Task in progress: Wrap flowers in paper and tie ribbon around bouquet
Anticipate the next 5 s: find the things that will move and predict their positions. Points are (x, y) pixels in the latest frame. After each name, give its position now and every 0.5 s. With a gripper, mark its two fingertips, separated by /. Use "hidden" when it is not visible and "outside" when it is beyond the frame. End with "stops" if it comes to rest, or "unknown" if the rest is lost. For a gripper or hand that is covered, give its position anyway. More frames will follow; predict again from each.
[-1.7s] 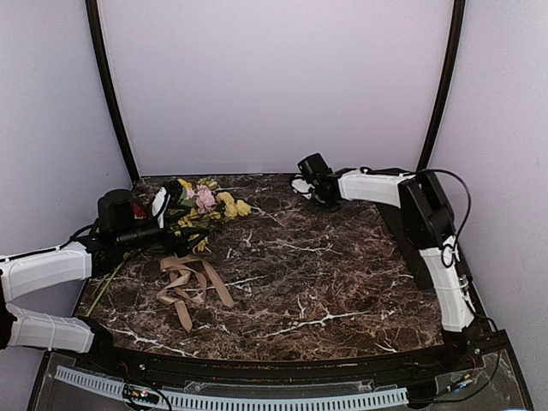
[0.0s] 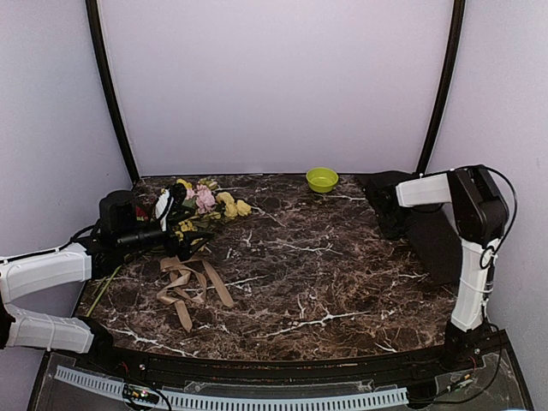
black wrapping paper: (420, 228) (377, 253) (334, 278) (313, 286) (308, 287) (304, 287) (301, 286) (289, 280) stops
robot's left gripper: (196, 211)/(213, 235) (197, 211)/(213, 236) (195, 213)/(213, 235) (193, 215)/(212, 236) (247, 256)/(257, 289) (260, 300)/(269, 329) (260, 299)/(269, 328) (269, 294)/(277, 326) (296, 317)/(296, 357) (263, 308)/(268, 346) (239, 310)/(251, 343)
robot's right gripper: (404, 228)/(404, 228) (394, 211)/(394, 211) (297, 266)/(297, 266) (258, 263)/(284, 260) (354, 294)/(375, 295) (345, 300)/(359, 302) (332, 295)/(339, 299) (326, 303)/(331, 305) (321, 302)/(321, 302) (332, 295)/(344, 297) (318, 298)/(331, 301)

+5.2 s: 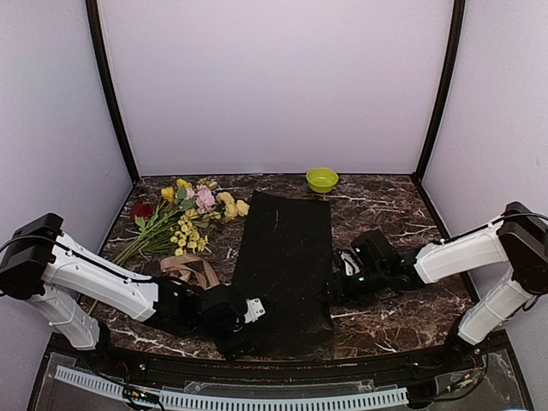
black wrapping paper: (284, 280) (278, 276) (281, 274) (288, 271) (273, 268) (254, 267) (250, 265) (276, 277) (312, 287) (320, 288) (317, 287)
robot's left gripper: (243, 317)/(256, 348) (245, 320)/(258, 350) (270, 311)/(278, 351) (269, 301)/(277, 323) (245, 268)/(245, 268) (187, 263)/(187, 263) (173, 271)/(173, 271) (181, 282)/(181, 282) (210, 283)/(210, 283) (226, 280)/(243, 279) (146, 194)/(164, 185)
robot's right gripper: (314, 298)/(327, 302) (300, 302)/(302, 303) (294, 288)/(294, 288) (296, 277)/(296, 277) (332, 222)/(346, 227) (339, 242)/(356, 242) (322, 253)/(336, 250) (353, 264)/(369, 261) (390, 264)/(406, 265) (382, 249)/(397, 252) (369, 252)/(382, 254)

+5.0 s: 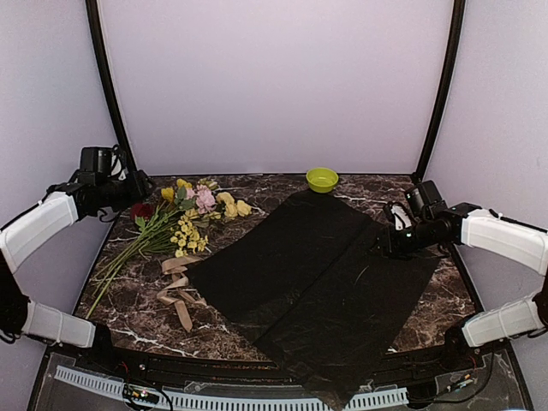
pink flower stem: (176, 218) (176, 218) (176, 218) (158, 211) (133, 195) (135, 211) (140, 225) (140, 226) (140, 227) (181, 199) (237, 161)
robot's left gripper: (141, 195)/(158, 186) (118, 233)/(136, 225) (125, 254)/(139, 249) (134, 245)/(134, 245) (122, 224)/(122, 224) (128, 219)/(128, 219) (136, 248)/(143, 245) (134, 248)/(142, 246) (137, 252)/(137, 252) (128, 225)/(128, 225) (231, 207)/(231, 207)
robot's right gripper: (368, 252)/(382, 254) (369, 265)/(382, 265) (367, 271)/(380, 271) (366, 272)/(379, 272) (366, 272)/(379, 272) (361, 268)/(373, 269) (329, 253)/(340, 255) (330, 260)/(341, 260) (331, 264)/(343, 264) (333, 265)/(345, 265) (291, 227)/(298, 226)

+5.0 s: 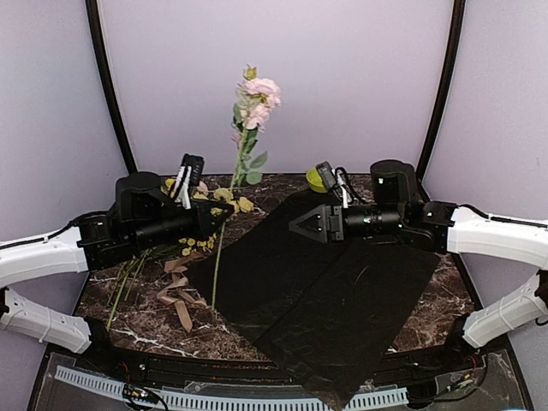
pink flower stem: (241, 158) (298, 181) (294, 177) (309, 174) (313, 212) (306, 227) stops
pale peach rose stem: (168, 216) (168, 216) (168, 216) (168, 216) (168, 216) (168, 216) (168, 216) (167, 215) (155, 207) (179, 184) (219, 155)
dark red flower stem: (139, 223) (139, 223) (139, 223) (139, 223) (139, 223) (139, 223) (139, 223) (139, 222) (148, 219) stops
robot's left gripper: (231, 207)/(231, 207) (287, 236)/(288, 236) (286, 228)/(286, 228) (280, 235)/(296, 241) (230, 277)/(250, 282) (218, 284)/(238, 293) (147, 246)/(161, 245) (136, 266)/(150, 267) (139, 261)/(140, 261) (140, 199)/(140, 199) (217, 222)/(217, 222)
robot's right gripper: (291, 227)/(298, 226) (271, 207)/(278, 208) (278, 211)/(288, 214) (296, 212)/(296, 212) (315, 231)/(315, 231) (311, 239)/(321, 238) (318, 220)/(330, 220) (319, 244)/(331, 243) (320, 243)/(332, 241) (307, 217)/(318, 216) (242, 193)/(250, 193)

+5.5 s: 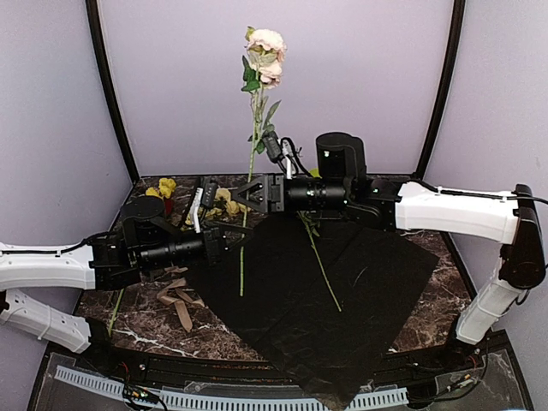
pale peach rose stem: (258, 128) (314, 128) (308, 175) (303, 194) (297, 212) (291, 231) stops
robot's left gripper: (254, 233)/(254, 233) (256, 238)/(256, 238) (226, 258)/(232, 258) (212, 286)/(219, 287) (167, 251)/(186, 249) (122, 251)/(135, 248) (122, 256)/(131, 255) (126, 254)/(137, 252) (131, 257)/(139, 256) (133, 248)/(133, 248) (128, 218)/(128, 218)
robot's right gripper: (232, 195)/(239, 196) (286, 186)/(286, 186) (313, 223)/(313, 223) (310, 245)/(316, 243) (313, 235)/(325, 232) (313, 248)/(325, 245) (313, 252)/(325, 249) (315, 256)/(327, 252) (316, 259)/(328, 255) (322, 261)/(335, 256) (326, 255)/(339, 251)

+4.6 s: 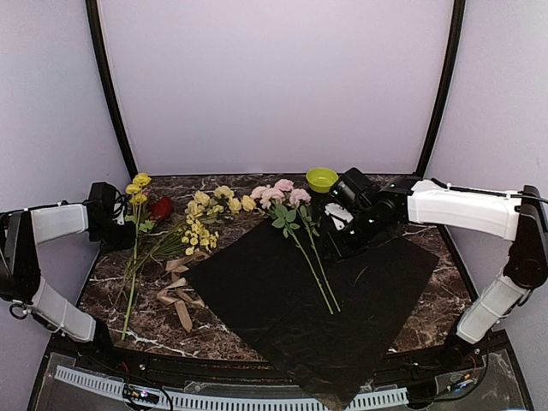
long three-bloom yellow flower stem: (136, 236) (136, 236) (136, 236) (135, 237) (133, 240) (132, 239) (97, 174) (109, 120) (207, 136) (252, 156) (307, 187)
robot's left gripper: (133, 244)/(133, 244) (128, 220)/(128, 220) (130, 232)/(138, 230) (133, 235)/(137, 234) (130, 238)/(133, 238) (132, 239)/(132, 239) (97, 180)/(97, 180) (110, 128)/(110, 128) (224, 143)/(224, 143) (242, 151)/(242, 151) (184, 207)/(204, 203)
robot's right gripper: (323, 259)/(336, 255) (326, 255)/(339, 251) (328, 261)/(341, 256) (329, 264)/(342, 258) (328, 264)/(342, 259) (328, 265)/(342, 259) (329, 259)/(343, 254) (302, 236)/(315, 231) (235, 185)/(247, 183) (240, 190)/(240, 190) (317, 219)/(318, 219)

